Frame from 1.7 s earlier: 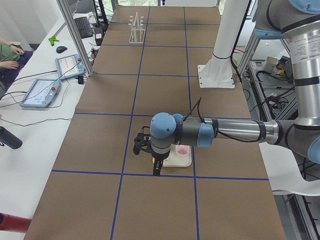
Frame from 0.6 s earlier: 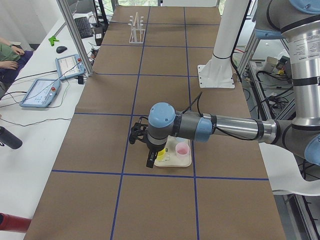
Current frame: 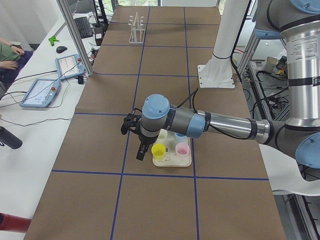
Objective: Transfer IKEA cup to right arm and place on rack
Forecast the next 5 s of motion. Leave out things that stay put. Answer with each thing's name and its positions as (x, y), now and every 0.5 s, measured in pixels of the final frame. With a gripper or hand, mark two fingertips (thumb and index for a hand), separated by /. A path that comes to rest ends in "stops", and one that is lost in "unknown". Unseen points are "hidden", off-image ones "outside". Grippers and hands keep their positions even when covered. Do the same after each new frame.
hand on the left: (15, 62)/(18, 66) (15, 62)/(18, 66) (24, 60)/(27, 62) (38, 55)/(42, 54) (52, 51)/(56, 48) (53, 51)/(58, 48) (55, 51)/(59, 48) (32, 49)/(35, 49) (5, 47)/(7, 50) outside outside
hand on the right: (19, 53)/(25, 53) (19, 53)/(25, 53) (20, 52)/(25, 52) (21, 51)/(26, 51) (23, 49)/(27, 50) (25, 49)/(29, 50) (28, 49)/(32, 50) outside outside outside outside
robot's left gripper: (139, 157)/(147, 140) (139, 156)/(146, 139) (143, 155)/(150, 140) (149, 161)/(154, 145) (152, 162)/(156, 147) (154, 162)/(158, 148) (155, 160)/(158, 151) (156, 159)/(158, 153) (156, 158)/(157, 154) (157, 156)/(157, 156) (156, 154)/(156, 153)
robot's right gripper: outside outside (160, 6)/(158, 3) (163, 15)/(161, 12) (165, 20)/(163, 17) stops

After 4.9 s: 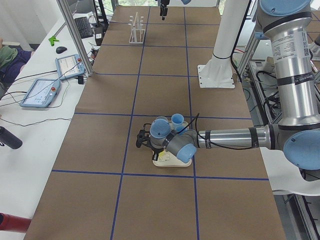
yellow cup: (158, 149) (148, 128) (138, 106) (131, 85) (136, 67) (138, 58) hidden hidden hidden hidden hidden
robot's left gripper: (157, 154)/(157, 153) (149, 146)/(149, 146) (132, 117)/(132, 117) (131, 87)/(131, 87) (138, 67)/(138, 67) (145, 55)/(145, 54) (151, 44)/(151, 44) (154, 42)/(154, 41) (156, 43)/(156, 43) (159, 44)/(158, 44) (159, 46)/(159, 45)
robot's right gripper: (164, 21)/(161, 17) (158, 20)/(155, 16) (151, 21)/(147, 18) (144, 26)/(139, 23) (145, 32)/(138, 28) (152, 43)/(144, 39) (158, 49)/(149, 44) (162, 50)/(152, 44) stops

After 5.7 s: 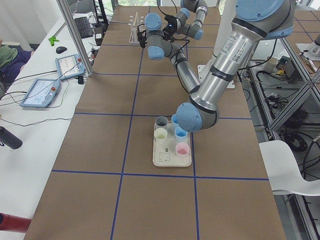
yellow cup: hidden hidden hidden hidden (157, 35) (148, 29) (138, 23) (134, 15) (131, 7) (128, 3) (126, 5)
robot's left gripper: (159, 46)/(159, 46) (159, 46)/(159, 46) (158, 46)/(158, 45) (158, 48)/(156, 41) (151, 57)/(147, 43) (140, 82)/(139, 67) (133, 115)/(136, 100) (132, 139)/(138, 123) (134, 141)/(139, 125) stops
robot's right gripper: (162, 49)/(152, 42) (161, 48)/(153, 43) (161, 47)/(154, 43) (161, 48)/(154, 43) (157, 46)/(151, 41) (148, 40)/(142, 34) (142, 27)/(136, 21) (139, 15)/(132, 9) (134, 4)/outside (132, 0)/outside (130, 5)/(123, 3)

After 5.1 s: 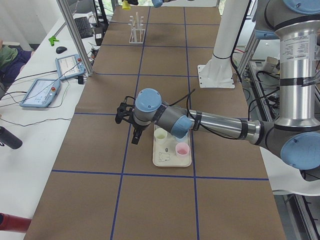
yellow cup: (126, 5) (127, 9) (128, 12) (129, 15) (130, 18) (130, 21) (131, 24) stops
robot's left gripper: (135, 140)/(140, 124) (135, 140)/(140, 124) (135, 140)/(140, 124) (135, 140)/(140, 124) (135, 140)/(140, 124) (135, 140)/(140, 124) (135, 140)/(140, 124) (135, 140)/(140, 124) (135, 138)/(140, 122) (140, 137)/(145, 121) (148, 140)/(152, 124)
robot's right gripper: (130, 6)/(123, 4) (131, 10)/(125, 9) (132, 13)/(126, 12) (133, 14)/(127, 14) (134, 16)/(127, 16) (134, 17)/(127, 17) (134, 17)/(127, 17) (133, 17)/(126, 17) (131, 15)/(122, 14) (135, 17)/(125, 11) (140, 15)/(133, 9)

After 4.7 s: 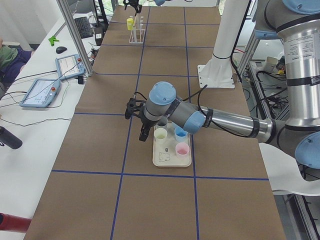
pale cream cup: (161, 136) (161, 136) (161, 136) (161, 136) (161, 136) (161, 136) (161, 136) (161, 136) (161, 136) (154, 127) (143, 110)
robot's left gripper: (143, 138)/(147, 122) (150, 141)/(153, 125) (156, 140)/(157, 126) (154, 143)/(156, 130) (153, 144)/(155, 133) (155, 144)/(157, 133) (158, 143)/(160, 135) (159, 141)/(160, 137) (160, 139)/(160, 139) (154, 139)/(154, 139) (142, 115)/(142, 115)
robot's right gripper: (136, 16)/(127, 10) (142, 17)/(136, 12) (147, 23)/(142, 18) (147, 24)/(142, 19) (147, 24)/(142, 19) (147, 24)/(142, 19) (148, 25)/(142, 20) (148, 25)/(142, 20) (148, 26)/(142, 21) (146, 26)/(141, 21) (141, 29)/(135, 24)

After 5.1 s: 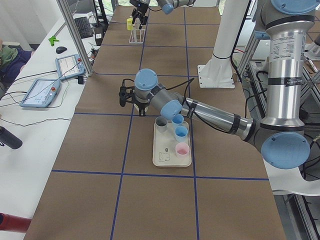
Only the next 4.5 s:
robot's left gripper: (141, 110)/(141, 109) (136, 79)/(136, 78) (140, 60)/(140, 60) (144, 53)/(144, 53) (145, 51)/(145, 50) (150, 50)/(150, 50) (153, 50)/(153, 50) stops
robot's right gripper: (140, 30)/(134, 25) (140, 38)/(132, 33) (143, 46)/(135, 41) (151, 51)/(141, 46) (159, 53)/(148, 48) stops

